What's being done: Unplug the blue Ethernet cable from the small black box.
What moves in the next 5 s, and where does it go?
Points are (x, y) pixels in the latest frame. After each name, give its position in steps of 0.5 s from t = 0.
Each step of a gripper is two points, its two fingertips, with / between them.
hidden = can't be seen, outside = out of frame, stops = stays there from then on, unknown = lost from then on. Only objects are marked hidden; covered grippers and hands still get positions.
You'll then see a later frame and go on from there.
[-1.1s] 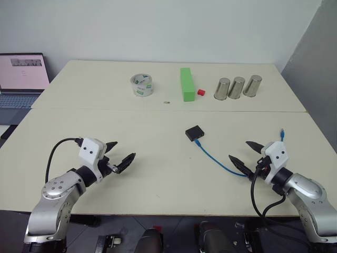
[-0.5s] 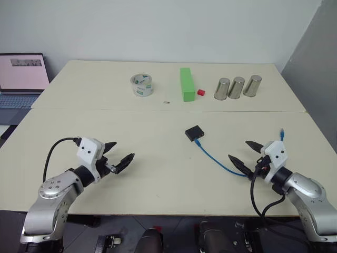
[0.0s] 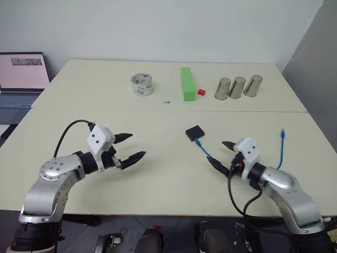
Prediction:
small black box: (195, 133) (195, 133) (195, 133) (180, 136) (172, 141) (170, 144) (167, 147) (166, 147) (164, 147) (164, 145) (170, 149)
blue Ethernet cable: (245, 170) (245, 170) (245, 170) (244, 162) (242, 157) (242, 158) (241, 159) (239, 159) (238, 159) (238, 159) (241, 161)
left gripper: (133, 135)/(146, 152) (137, 134)/(148, 152) (140, 137)/(149, 155) (148, 135)/(156, 147) (157, 136)/(163, 145) (158, 140)/(163, 149) (159, 142)/(164, 153) (164, 144)/(168, 153) (170, 147)/(172, 152) (170, 147)/(171, 151) (174, 150)/(174, 155)
right gripper: (206, 157)/(222, 142) (198, 149)/(209, 140) (195, 144)/(201, 140) (188, 145)/(190, 141) (183, 147)/(183, 142) (181, 149)/(181, 144) (180, 151)/(180, 146) (179, 151)/(179, 147) (177, 152)/(177, 147) (175, 154)/(174, 143) (188, 155)/(191, 141)

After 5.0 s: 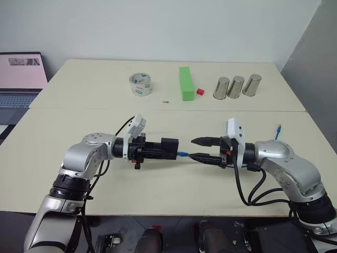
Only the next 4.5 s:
small black box: (170, 149) (170, 146) (169, 148) (168, 150) (165, 151) (154, 148) (139, 138) (123, 128) (116, 129) (116, 129)
blue Ethernet cable: (241, 161) (240, 161) (239, 162) (239, 163) (240, 165) (251, 162) (258, 160) (265, 158) stops
left gripper: (174, 150)/(174, 155) (174, 148)/(173, 153) (173, 150)/(173, 155) (172, 152)/(172, 157) (170, 153)/(169, 159) (158, 150)/(158, 154) (140, 138)/(144, 142) (122, 127)/(129, 130) (110, 128)/(125, 130) (101, 138)/(118, 142)
right gripper: (188, 155)/(191, 141) (178, 159)/(181, 147) (176, 159)/(179, 149) (176, 159)/(178, 153) (179, 159)/(180, 155) (196, 141)/(196, 139) (191, 146)/(192, 137) (185, 150)/(188, 136) (185, 145)/(189, 131) (200, 144)/(207, 132)

